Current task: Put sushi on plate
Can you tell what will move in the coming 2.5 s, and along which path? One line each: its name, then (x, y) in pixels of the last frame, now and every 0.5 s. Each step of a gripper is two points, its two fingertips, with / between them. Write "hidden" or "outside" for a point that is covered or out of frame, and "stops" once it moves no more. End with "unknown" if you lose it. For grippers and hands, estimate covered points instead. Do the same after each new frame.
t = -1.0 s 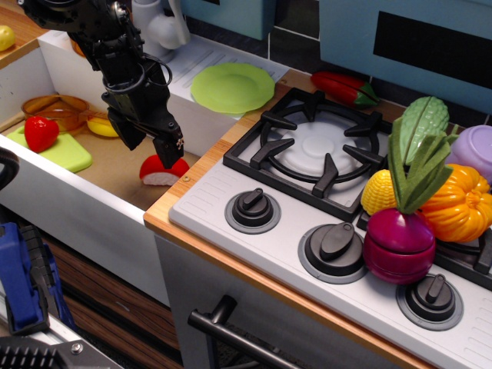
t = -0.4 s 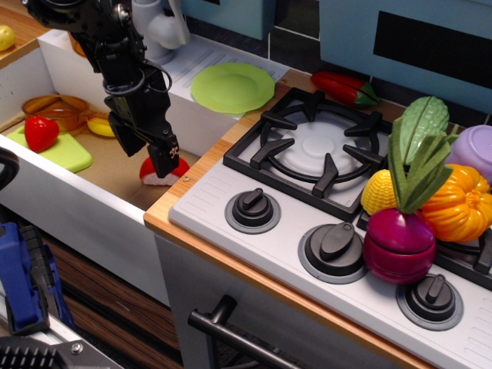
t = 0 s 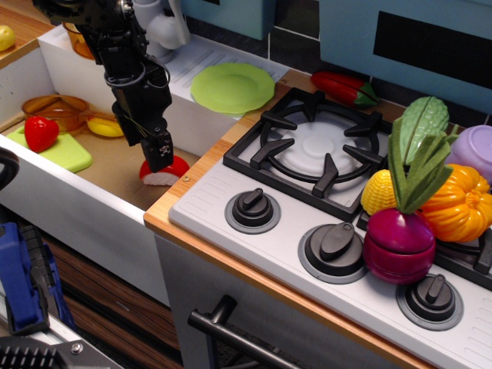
red and white sushi: (164, 171) (164, 171) (165, 170) (169, 169) (174, 140) (178, 111)
black robot gripper: (134, 145)/(156, 171) (141, 156)/(158, 180) (148, 167)/(160, 188) (153, 180)/(161, 193) (155, 152)/(165, 164) (156, 121)/(168, 134)

